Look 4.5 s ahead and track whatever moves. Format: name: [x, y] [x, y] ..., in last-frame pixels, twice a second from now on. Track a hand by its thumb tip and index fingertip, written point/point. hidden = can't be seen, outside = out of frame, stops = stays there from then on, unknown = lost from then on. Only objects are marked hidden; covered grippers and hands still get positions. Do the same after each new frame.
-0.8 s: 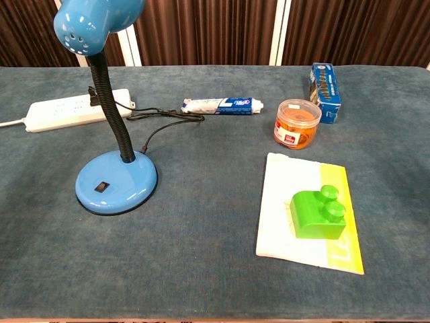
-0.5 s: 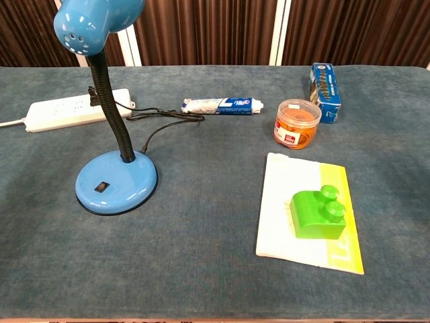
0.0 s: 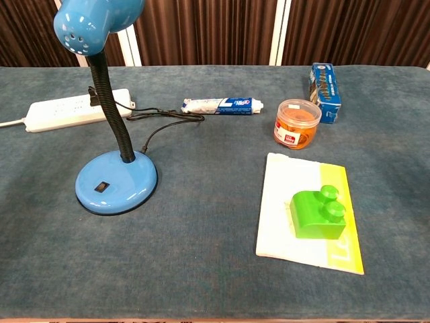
left robot hand: outside outside outside [25, 188]/[75, 151] [49, 206]/[95, 171] [62, 213]/[107, 180] [62, 219]/[108, 185] [63, 222]/[108, 185] [64, 215]/[107, 176] outside

